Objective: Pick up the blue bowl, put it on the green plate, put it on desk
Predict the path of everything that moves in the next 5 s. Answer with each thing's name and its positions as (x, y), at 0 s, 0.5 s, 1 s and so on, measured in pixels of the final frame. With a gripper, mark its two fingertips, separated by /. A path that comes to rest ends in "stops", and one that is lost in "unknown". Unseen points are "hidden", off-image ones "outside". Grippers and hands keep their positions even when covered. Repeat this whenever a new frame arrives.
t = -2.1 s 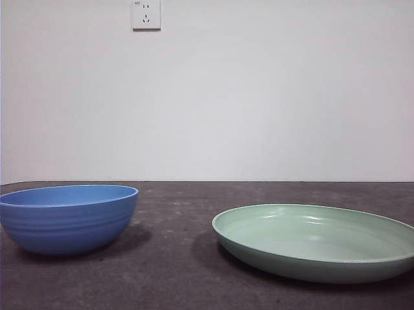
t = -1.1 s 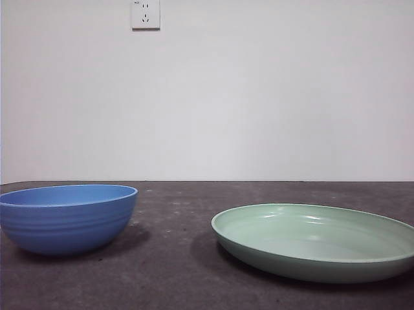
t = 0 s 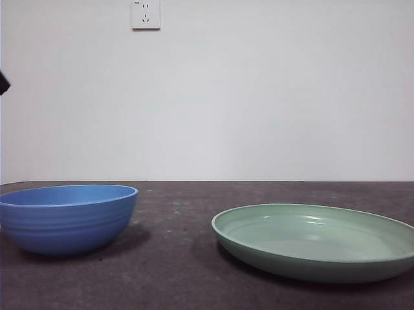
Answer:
blue bowl: (68, 220) (68, 220) (68, 220) (68, 220) (68, 220) (68, 220) (68, 220) (70, 204) (75, 175) (132, 82) (234, 103)
left gripper: (10, 85)/(3, 94) (27, 73)/(20, 81) (40, 56)/(14, 92) (49, 42)/(4, 107) (37, 97)/(0, 140) (42, 173)/(0, 189) (44, 208)/(0, 213) (37, 204)/(8, 207) (34, 181)/(22, 185) (87, 85)/(78, 90) (187, 112)/(178, 117)
right gripper: outside (411, 41)/(413, 49) (409, 36)/(413, 57) (398, 21)/(413, 71) (392, 14)/(413, 78) (391, 10)/(413, 75) (389, 5)/(413, 70) stops

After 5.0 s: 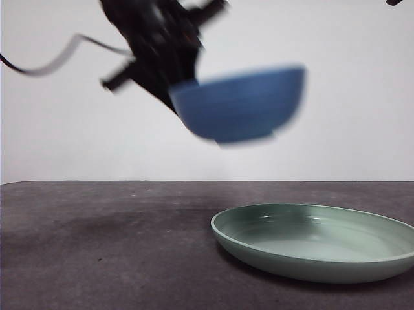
blue bowl: (238, 105) (285, 205) (310, 204) (312, 218) stops
left gripper: (191, 114)/(182, 119) (231, 198)/(222, 201) (260, 196)/(245, 202) (272, 167)/(228, 183) (248, 76)/(186, 103) outside outside outside outside outside outside
right gripper: (389, 3)/(413, 68) (389, 3)/(413, 68) (388, 3)/(413, 68) (387, 2)/(413, 68) (385, 2)/(413, 67) (385, 1)/(413, 67) (385, 1)/(413, 67) (385, 7)/(413, 71) (386, 60)/(413, 107) (390, 152)/(413, 172) (385, 211)/(413, 222)

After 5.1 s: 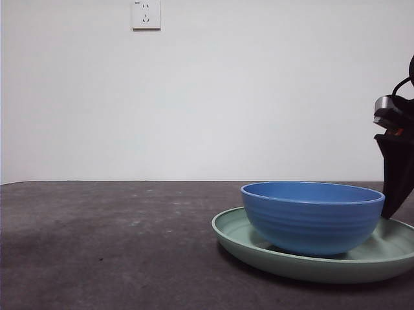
blue bowl: (312, 218) (312, 218) (306, 207) (261, 177) (196, 174) (186, 211) (181, 213) stops
green plate: (317, 243) (317, 243) (312, 231) (266, 200) (197, 198) (189, 236) stops
right gripper: (384, 218)/(413, 227) (378, 230)/(397, 233) (376, 225)/(387, 226) (333, 196)/(344, 197) (269, 193)/(282, 192) (255, 212)/(281, 221) (282, 143)/(327, 176) (380, 41)/(413, 81) outside outside outside

